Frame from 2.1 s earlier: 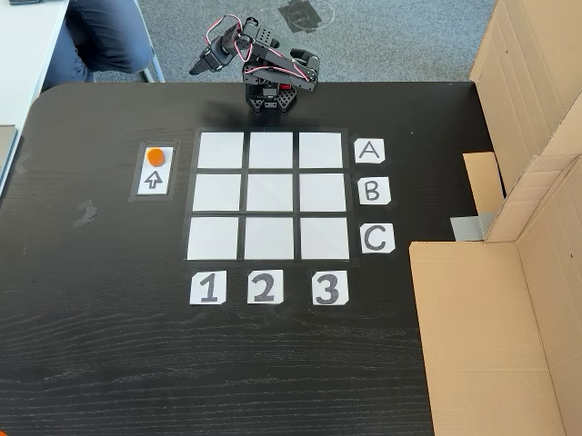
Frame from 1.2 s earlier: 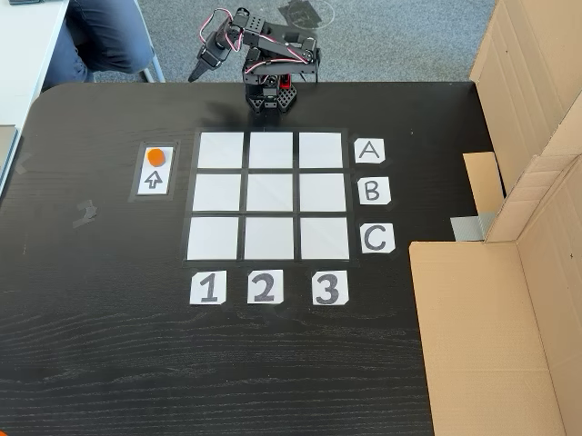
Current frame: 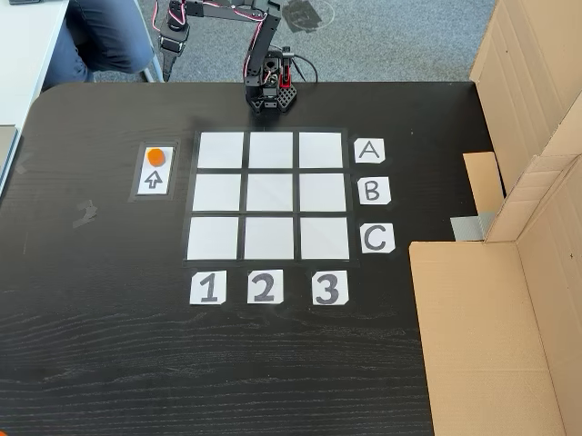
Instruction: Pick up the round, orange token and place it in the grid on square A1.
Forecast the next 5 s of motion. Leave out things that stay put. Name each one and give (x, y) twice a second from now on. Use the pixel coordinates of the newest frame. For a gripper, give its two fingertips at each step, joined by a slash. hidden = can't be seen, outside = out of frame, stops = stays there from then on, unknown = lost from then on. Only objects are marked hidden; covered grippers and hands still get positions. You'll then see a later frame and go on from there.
round orange token: (156, 157) (156, 157) (156, 157) (156, 157) (156, 157) (155, 156) (153, 154) (151, 152) (147, 138) (163, 112) (194, 107)
gripper: (171, 65)/(165, 81) (152, 82)/(149, 100) (148, 110)/(148, 129) (151, 131)/(153, 150) (153, 143)/(156, 163) (156, 150)/(160, 169) (156, 153)/(159, 168) (155, 153)/(157, 163) (148, 138)/(149, 147) (163, 112)/(165, 121) (193, 107)/(197, 116)

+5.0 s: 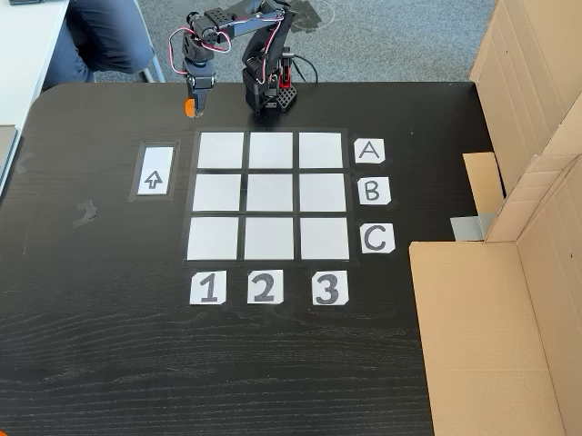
round orange token: (194, 107) (206, 119) (217, 130) (217, 135) (218, 141) stops
gripper: (193, 107)/(197, 116) (214, 117)/(220, 125) (215, 130)/(221, 138) (215, 137)/(221, 145) (216, 141)/(223, 149) (218, 143)/(224, 151) (218, 144)/(225, 152) (217, 142)/(226, 153) (205, 134)/(216, 148) (180, 103)/(187, 118) (164, 47)/(163, 61)

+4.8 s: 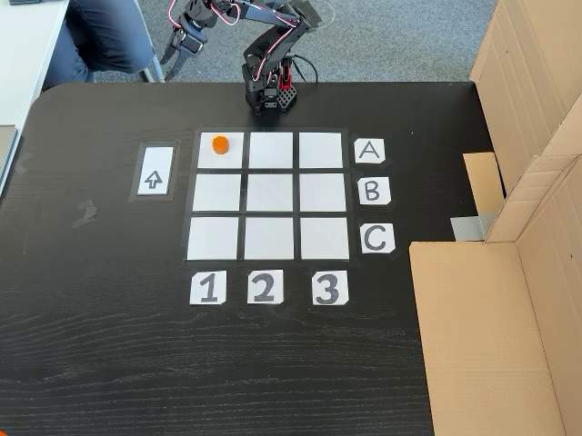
gripper: (163, 69)/(165, 84) (178, 27)/(174, 41) (193, 23)/(186, 34) (198, 49)/(193, 56) (198, 53)/(195, 57) (195, 56)/(194, 57) (197, 66)/(197, 66) stops

